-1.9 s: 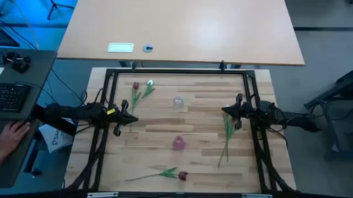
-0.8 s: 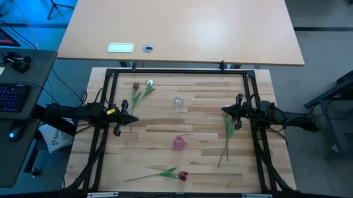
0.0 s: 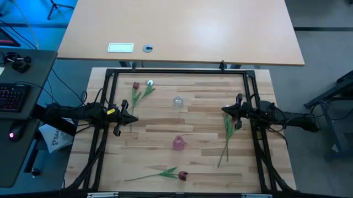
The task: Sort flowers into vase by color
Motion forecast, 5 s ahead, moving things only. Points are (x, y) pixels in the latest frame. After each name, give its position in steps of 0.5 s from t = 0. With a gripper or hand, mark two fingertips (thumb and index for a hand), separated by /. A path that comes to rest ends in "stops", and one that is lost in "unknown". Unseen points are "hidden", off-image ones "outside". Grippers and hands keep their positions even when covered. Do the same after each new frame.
white tulip: (228, 129) (228, 129) (228, 129) (228, 129) (228, 129) (228, 129) (228, 129) (228, 129) (221, 128) stops
robot's right gripper: (222, 109)/(222, 109) (222, 109)/(222, 109) (222, 109)/(222, 109) (226, 106)/(226, 106) (241, 90)/(241, 90) (193, 101)/(193, 101) (219, 130)/(222, 128) (223, 131)/(228, 130) (218, 131)/(223, 129) (217, 129)/(222, 129) (219, 124)/(224, 126)

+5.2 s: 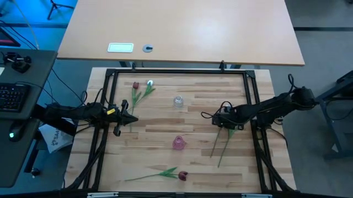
white tulip: (221, 128) (223, 124) (192, 95) (188, 80) (184, 68) (183, 72) (185, 86) (193, 94) (192, 93) (182, 92) (182, 94)
robot's right gripper: (219, 126)/(224, 127) (224, 125)/(224, 125) (191, 98)/(191, 98) (179, 75)/(179, 75) (182, 71)/(182, 71) (181, 75)/(181, 75) (178, 89)/(179, 85) (188, 95)/(191, 86) (189, 95)/(192, 87) (175, 91)/(180, 84) (183, 103)/(185, 94)

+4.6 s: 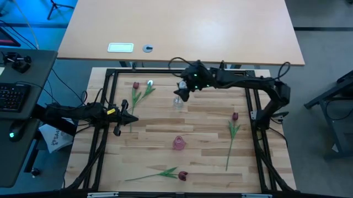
white tulip: (180, 91) (183, 95) (185, 98) stops
white tulip: (141, 97) (141, 97) (141, 97) (141, 97) (141, 97) (141, 97) (141, 97) (141, 97) (142, 97) (144, 89) (161, 73)
robot's left gripper: (138, 120)/(138, 120) (138, 120)/(138, 120) (138, 120)/(138, 120) (138, 120)/(138, 120) (121, 95)/(121, 95) (133, 92)/(133, 92) (139, 101)/(144, 104) (144, 92)/(149, 96) (143, 95)/(147, 99) (146, 90)/(147, 90) (168, 70)/(168, 70)
robot's right gripper: (174, 93)/(179, 85) (186, 104)/(188, 94) (198, 100)/(199, 90) (215, 95)/(218, 85) (223, 105)/(229, 101) (216, 106)/(222, 102) (219, 105)/(225, 99) (220, 106)/(225, 99) (219, 103)/(225, 98) stops

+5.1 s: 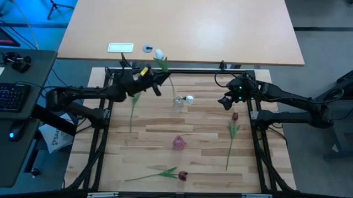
white tulip: (165, 69) (167, 75) (169, 81) (170, 84) (169, 83) (168, 83) stops
dark red tulip: (134, 102) (134, 102) (134, 102) (134, 102) (134, 102) (134, 102) (134, 102) (134, 102) (134, 102) (134, 100) (142, 104)
robot's left gripper: (171, 71)/(171, 71) (175, 69)/(175, 69) (179, 80)/(180, 80) (169, 84)/(172, 89) (169, 88)/(171, 95) (169, 96)/(172, 103) (148, 93)/(152, 98) (126, 109)/(133, 112) (129, 102)/(136, 104) (134, 103)/(134, 103) (145, 98)/(145, 98)

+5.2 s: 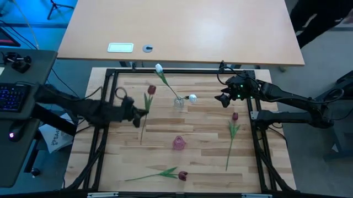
dark red tulip: (147, 107) (157, 108) (167, 108) (173, 111) (175, 114) (174, 123) (171, 129) stops
hand on the right: outside outside outside (290, 43)/(293, 45) (293, 30)/(295, 34) outside outside outside outside outside outside
robot's left gripper: (148, 111)/(148, 111) (162, 99)/(162, 99) (174, 109)/(174, 109) (177, 116)/(177, 116) (177, 116)/(177, 116) (177, 123)/(178, 126) (175, 126)/(175, 134) (162, 96)/(163, 103) (147, 84)/(152, 89) (147, 90)/(150, 95) (140, 86)/(144, 91)
robot's right gripper: (215, 97)/(221, 92) (212, 97)/(218, 91) (212, 98)/(217, 91) (216, 98)/(221, 92) (216, 98)/(221, 92) (216, 99)/(221, 92) (216, 100)/(219, 92) (216, 100)/(219, 92) (223, 120)/(229, 116) (224, 134)/(233, 133) (229, 134)/(240, 134)

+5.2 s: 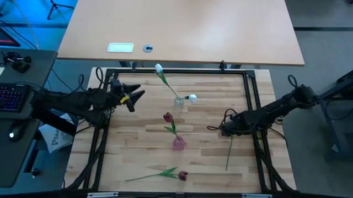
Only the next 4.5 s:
dark red tulip: (232, 136) (232, 136) (213, 132) (195, 128) (188, 123) (184, 120) (185, 123) (186, 128) stops
robot's left gripper: (140, 85)/(144, 90) (143, 86)/(147, 90) (141, 80)/(145, 83) (141, 80)/(145, 83) (141, 80)/(145, 84) (141, 80)/(145, 84) (141, 80)/(145, 84) (141, 80)/(145, 84) (144, 85)/(148, 91) (148, 145)/(148, 151)
robot's right gripper: (229, 134)/(240, 133) (231, 134)/(234, 134) (211, 120)/(212, 120) (192, 131)/(192, 131) (188, 119)/(188, 119) (182, 122)/(182, 122) (182, 126)/(182, 121) (186, 132)/(185, 117) (200, 126)/(199, 110) (222, 123)/(227, 111)

